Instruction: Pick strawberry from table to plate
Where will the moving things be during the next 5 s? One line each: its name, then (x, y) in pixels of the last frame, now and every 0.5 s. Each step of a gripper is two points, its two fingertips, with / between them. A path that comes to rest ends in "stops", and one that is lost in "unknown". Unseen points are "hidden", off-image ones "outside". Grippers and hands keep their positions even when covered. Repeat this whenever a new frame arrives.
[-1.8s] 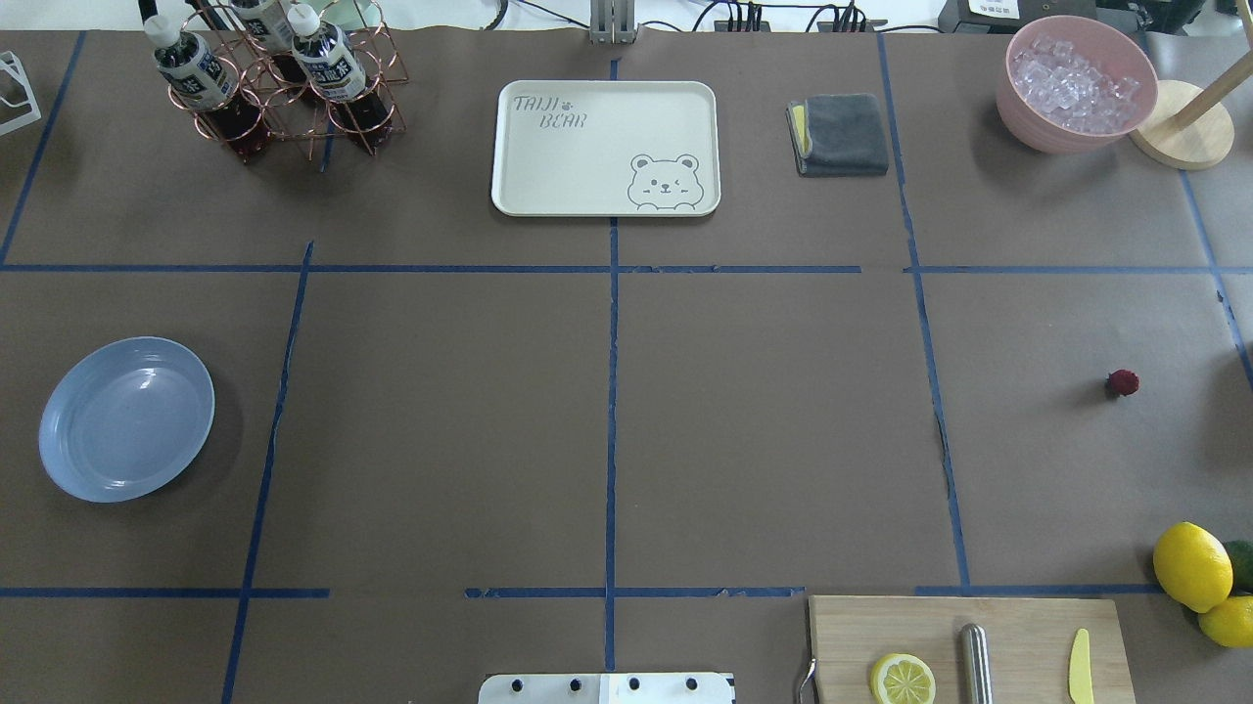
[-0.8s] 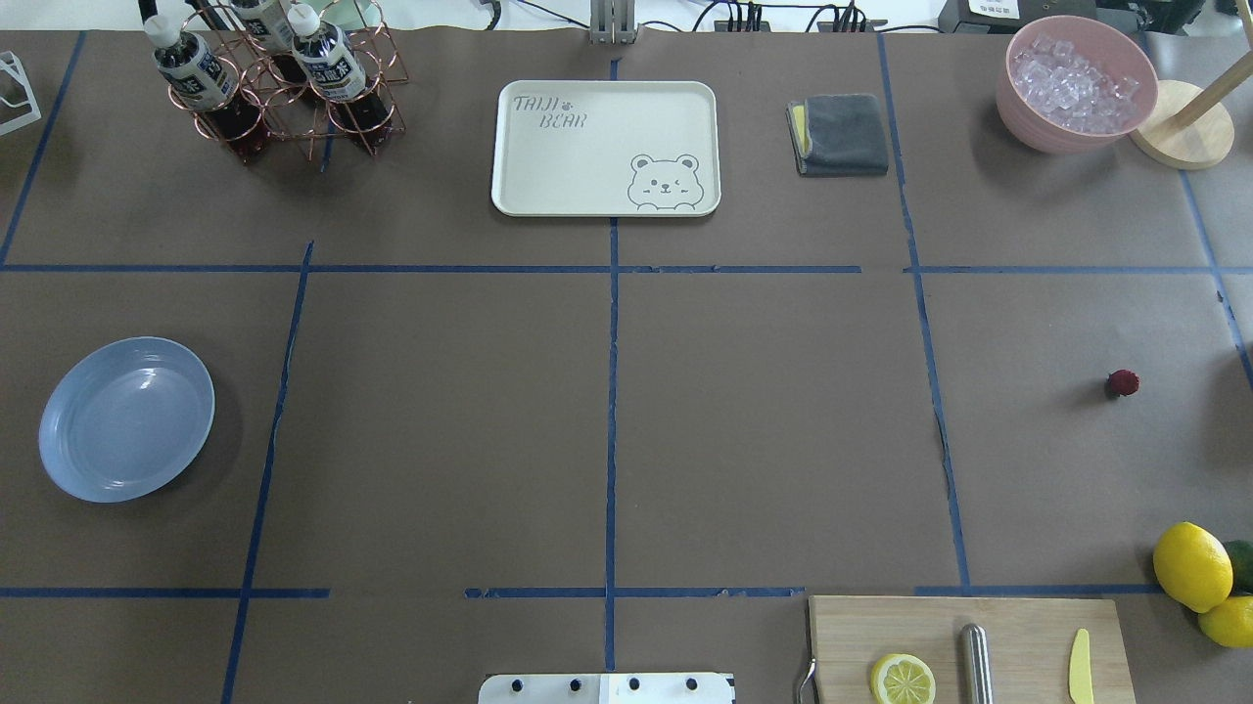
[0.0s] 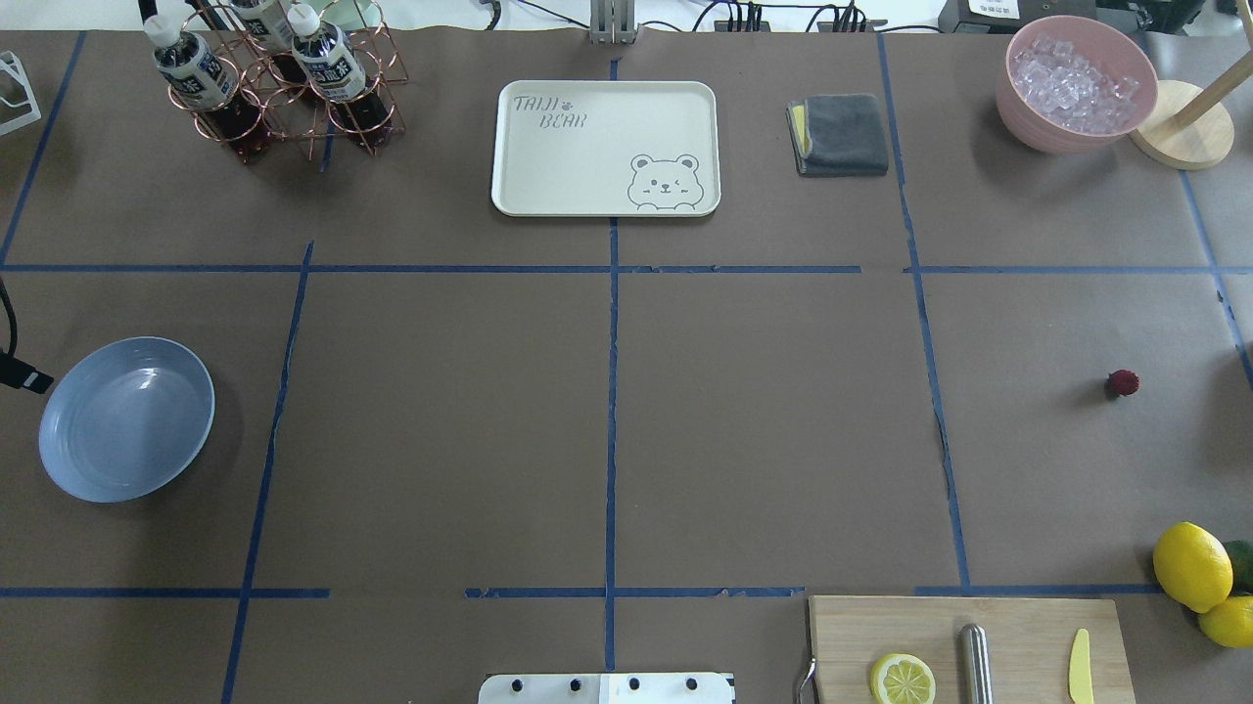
blue plate: (127, 418) (127, 418) (141, 427) (303, 376) (472, 365) (613, 396) (621, 403) stops
robot's left gripper: outside/(48, 389) (48, 394)/(90, 420) (86, 404)/(95, 410) (209, 341)/(213, 342) (451, 376)/(454, 375) (549, 407)/(553, 406) (547, 411)/(552, 410) (515, 386)/(565, 374) (511, 373)/(564, 360) (508, 370)/(562, 356) (468, 333)/(521, 319)
robot's right gripper: outside outside outside outside outside outside outside (1242, 383)/outside (1176, 389)/(1248, 379) (1136, 387)/(1206, 386) (1106, 388)/(1175, 387)

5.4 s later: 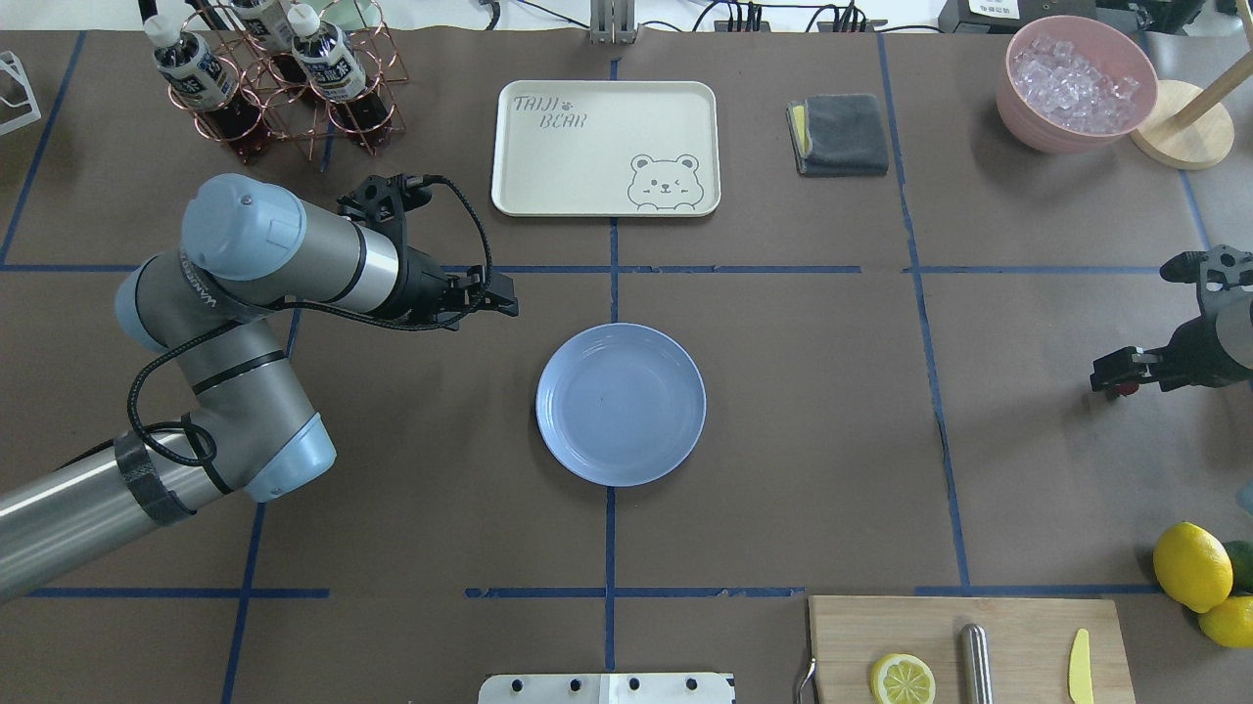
red strawberry: (1122, 383) (1106, 372) (1038, 358) (827, 371) hidden hidden hidden hidden hidden (623, 417) (623, 417)
robot's left gripper: (461, 323)/(515, 310) (446, 310)/(501, 296) (306, 276)/(361, 274) (56, 261)/(115, 284) outside outside outside outside outside outside outside
robot's right gripper: (1096, 384)/(1160, 384) (1104, 382)/(1128, 382) (1038, 353)/(1062, 355) (817, 357)/(840, 366) (631, 410)/(657, 419) (602, 411)/(627, 420) (608, 413)/(633, 422) (609, 414)/(633, 423) (611, 414)/(636, 423) (602, 384)/(657, 405) (760, 312)/(838, 340)

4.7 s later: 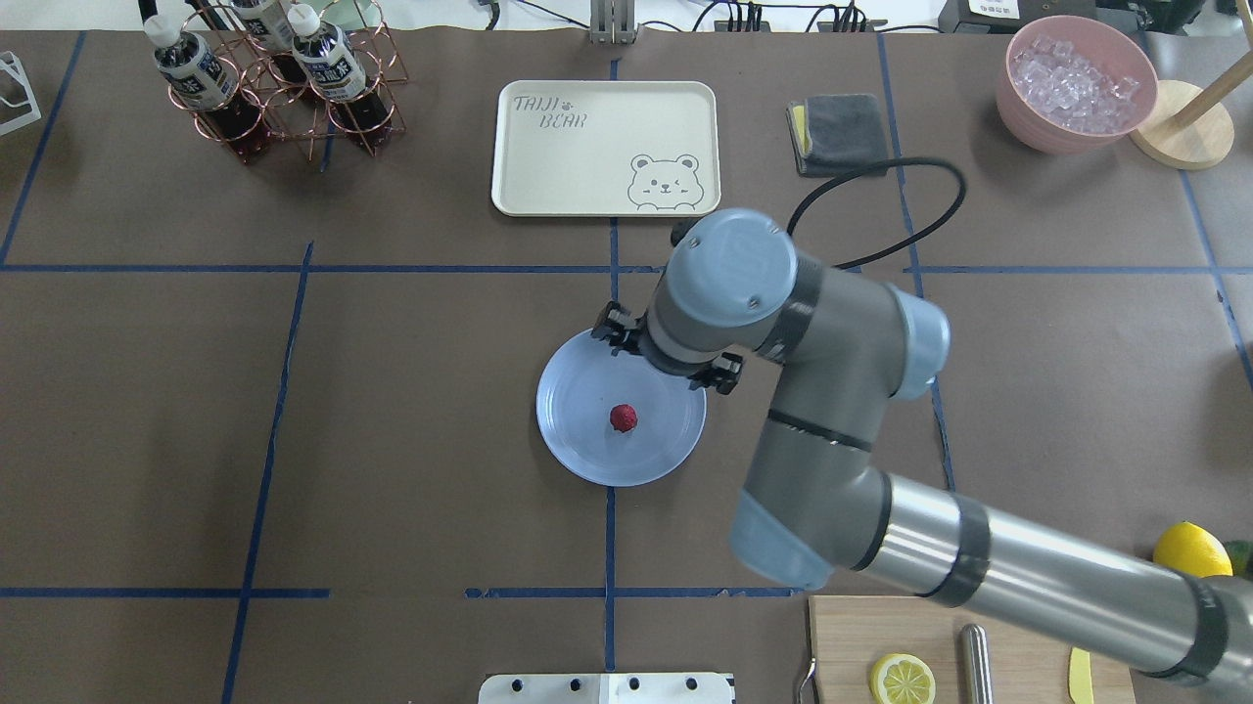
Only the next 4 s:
robot's right gripper: (622, 351)/(693, 382) (857, 302)/(939, 322) (1174, 296)/outside outside outside outside outside outside outside

